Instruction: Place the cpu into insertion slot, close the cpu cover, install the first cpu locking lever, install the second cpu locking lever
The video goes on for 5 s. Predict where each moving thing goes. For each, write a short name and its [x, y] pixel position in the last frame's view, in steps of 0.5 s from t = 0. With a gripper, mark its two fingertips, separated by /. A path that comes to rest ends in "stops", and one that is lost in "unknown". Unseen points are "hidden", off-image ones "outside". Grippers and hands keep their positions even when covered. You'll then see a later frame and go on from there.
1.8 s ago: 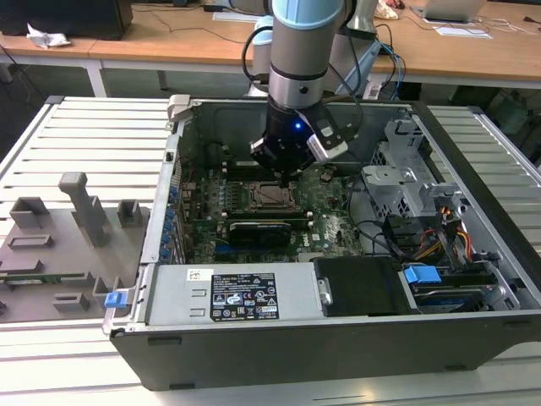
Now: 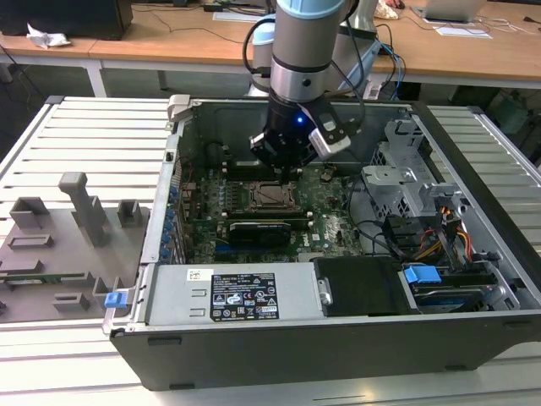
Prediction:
gripper: [284, 182]/[283, 183] [284, 186]/[284, 186] [284, 188]/[284, 188] [285, 190]/[284, 190] [285, 192]/[285, 192] [285, 195]/[285, 195] [284, 197]/[283, 197] [282, 197]/[282, 197] [281, 200]/[280, 200] [272, 201]/[272, 201] [266, 203]/[266, 203]

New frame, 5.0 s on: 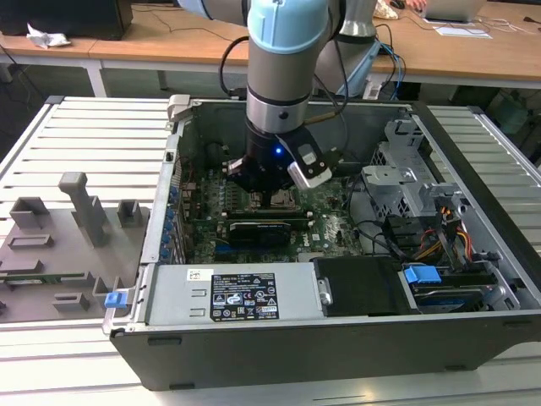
gripper: [266, 203]/[266, 203] [265, 205]/[264, 205] [261, 206]/[260, 206] [255, 206]/[255, 206] [254, 208]/[254, 208] [254, 210]/[254, 210] [253, 210]/[253, 210] [251, 210]/[251, 210] stops

